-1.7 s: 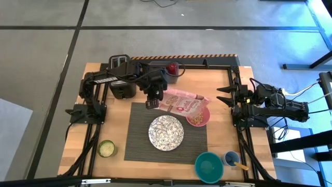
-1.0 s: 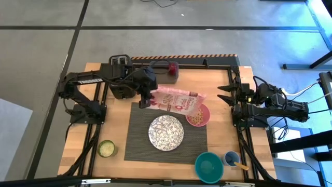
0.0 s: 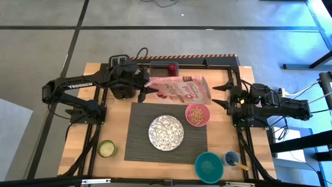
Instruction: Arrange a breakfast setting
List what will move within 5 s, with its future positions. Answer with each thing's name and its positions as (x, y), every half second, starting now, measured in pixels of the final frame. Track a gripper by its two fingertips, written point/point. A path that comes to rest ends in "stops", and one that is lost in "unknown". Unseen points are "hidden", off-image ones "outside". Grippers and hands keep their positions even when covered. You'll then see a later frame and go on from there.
pink cereal bag: (179, 90) (183, 82) (187, 73) (190, 72) (197, 68) (204, 63) (211, 66) (210, 70) (207, 71) stops
robot's left gripper: (159, 86)/(159, 90) (164, 76)/(164, 81) (165, 75)/(165, 80) (165, 76)/(165, 81) (162, 75)/(163, 83) (156, 77)/(157, 85) stops
robot's right gripper: (212, 100)/(213, 89) (211, 94)/(213, 83) (208, 87)/(210, 75) (205, 82)/(206, 79) (212, 76)/(213, 74) (218, 72)/(220, 70) (221, 73)/(223, 72) (217, 76)/(219, 75) (214, 77)/(215, 76) (212, 79)/(216, 76) (213, 75)/(218, 71)

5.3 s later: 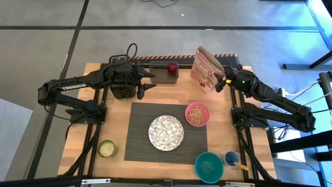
robot's left gripper: (155, 76)/(157, 85) (155, 76)/(157, 85) (156, 76)/(157, 85) (161, 85)/(162, 93) (162, 89)/(163, 97) (144, 80)/(149, 86) (119, 69)/(126, 72) stops
robot's right gripper: (214, 73)/(220, 68) (215, 69)/(221, 64) (215, 68)/(221, 62) (208, 84)/(209, 76) (200, 103)/(200, 94) (196, 111)/(195, 102) stops

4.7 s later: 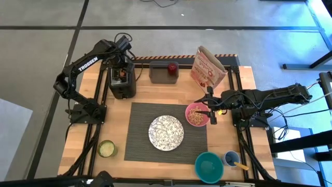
robot's left gripper: (120, 70)/(126, 72) (121, 70)/(125, 71) (121, 70)/(124, 71) (119, 62)/(122, 63) (120, 62)/(122, 63) (118, 64)/(122, 66) (118, 86)/(121, 89) (122, 103)/(125, 106) (122, 106)/(124, 110) (118, 98)/(120, 102) (113, 77)/(116, 81)
robot's right gripper: (195, 112)/(194, 103) (195, 112)/(194, 103) (195, 112)/(194, 103) (195, 112)/(194, 103) (195, 112)/(194, 103) (195, 112)/(194, 103) (190, 112)/(189, 103) (184, 111)/(183, 102) (173, 111)/(174, 102) (148, 109)/(149, 100) (126, 111)/(128, 103)

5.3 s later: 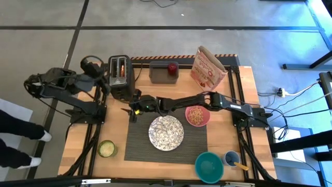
robot's left gripper: (111, 69)/(114, 73) (115, 66)/(118, 69) (118, 64)/(121, 68) (118, 64)/(121, 68) (118, 64)/(121, 68) (123, 63)/(128, 67) (119, 63)/(125, 66) (120, 68)/(125, 70) (121, 68)/(125, 70) (122, 69)/(124, 69) (119, 60)/(121, 60)
robot's right gripper: (121, 108)/(123, 100) (121, 103)/(123, 96) (121, 99)/(123, 93) (117, 98)/(119, 92) stops

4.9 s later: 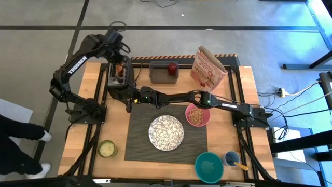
bagel half: (119, 68) (116, 58) (112, 58) (121, 70) (137, 88) (154, 105) (165, 118) (167, 123) (166, 125) stops
robot's left gripper: (120, 62)/(122, 63) (115, 56)/(116, 57) (109, 59)/(110, 60) (117, 68)/(118, 70) (135, 86)/(135, 88) (151, 105)/(151, 107) (162, 117)/(162, 119) (165, 125)/(165, 127) (164, 127)/(164, 132) (157, 123)/(156, 129) (146, 118)/(144, 124)
robot's right gripper: (116, 97)/(118, 90) (117, 100)/(119, 93) (129, 110)/(130, 102) (155, 146)/(153, 136) (171, 157)/(169, 147) (185, 154)/(186, 144) (186, 148)/(188, 139) (186, 147)/(188, 138) (187, 146)/(189, 138) (183, 141)/(186, 133) (167, 114)/(170, 106)

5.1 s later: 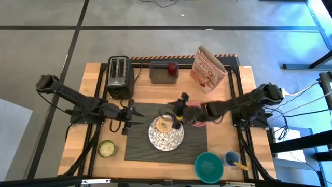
robot's right gripper: (165, 112)/(168, 104) (163, 89)/(167, 80) (165, 72)/(173, 61) (165, 72)/(172, 63) (165, 71)/(173, 62) (164, 64)/(172, 57) (167, 66)/(175, 60) (167, 71)/(175, 65) (168, 73)/(175, 68) (166, 71)/(172, 66) (163, 77)/(168, 70)

